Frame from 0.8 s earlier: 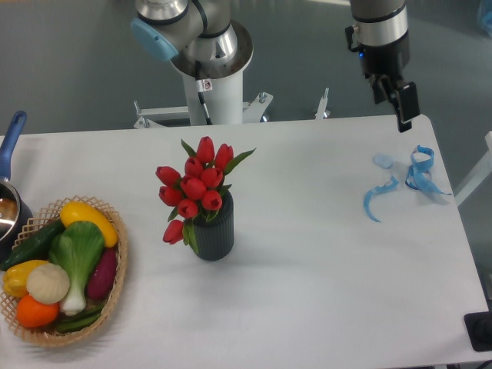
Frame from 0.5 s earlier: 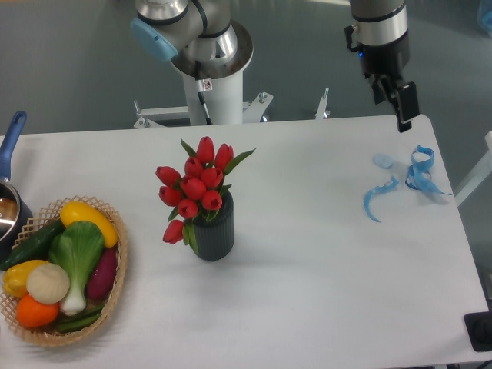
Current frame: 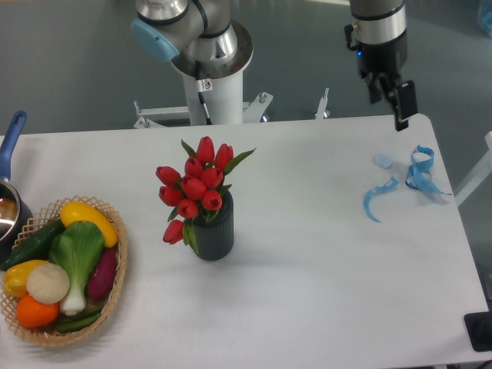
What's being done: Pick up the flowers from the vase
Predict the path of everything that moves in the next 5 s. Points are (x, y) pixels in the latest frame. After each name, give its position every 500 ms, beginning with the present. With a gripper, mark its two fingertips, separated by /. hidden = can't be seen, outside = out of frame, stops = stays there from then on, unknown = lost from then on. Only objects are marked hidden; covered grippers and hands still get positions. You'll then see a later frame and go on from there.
red tulip bouquet: (199, 191) (199, 191) (199, 191) (199, 191) (199, 191) (199, 191) (199, 191) (199, 191) (197, 193) (196, 195) (197, 179)
gripper: (401, 125)/(377, 99) (379, 144)/(342, 126) (335, 157)/(294, 141) (297, 162)/(256, 145) (248, 170)/(210, 147) (239, 185)/(203, 159) (235, 198)/(201, 171) (221, 210)/(188, 180) (211, 210)/(190, 190) (208, 206)/(195, 195) (210, 194)/(194, 182)

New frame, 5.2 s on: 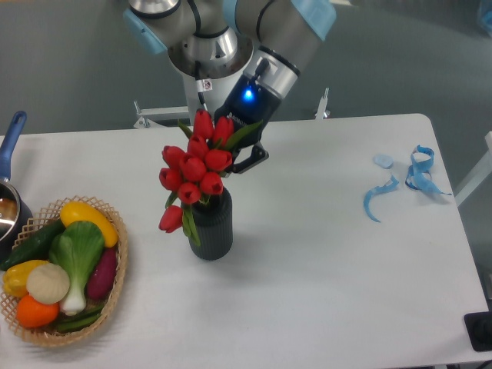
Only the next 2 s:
red tulip bouquet: (198, 172) (197, 153) (235, 139) (274, 126) (295, 118)
gripper: (210, 187)/(194, 175) (209, 174)/(191, 162) (215, 157)/(195, 145) (227, 128)/(203, 116) (338, 166)/(315, 157)

